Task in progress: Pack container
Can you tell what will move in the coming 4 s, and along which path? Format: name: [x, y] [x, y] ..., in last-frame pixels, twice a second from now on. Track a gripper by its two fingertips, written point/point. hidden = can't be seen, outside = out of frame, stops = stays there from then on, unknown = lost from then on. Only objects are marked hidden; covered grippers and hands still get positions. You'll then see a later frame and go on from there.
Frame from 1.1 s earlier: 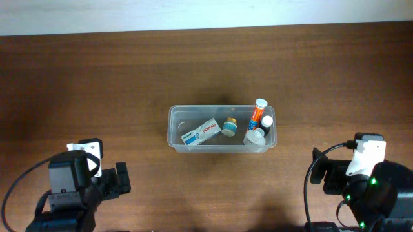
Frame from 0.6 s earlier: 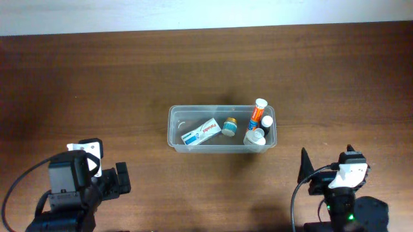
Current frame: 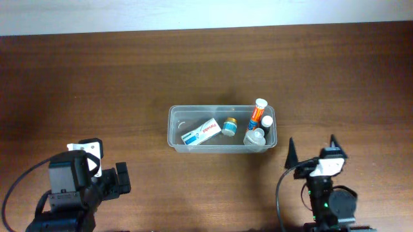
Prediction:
robot's left gripper: [85, 174]/[124, 168] [85, 175]/[124, 168] [85, 175]/[124, 168] [82, 175]/[121, 168] [83, 159]/[122, 153] [94, 150]/[130, 146] [99, 150]/[134, 147] stops

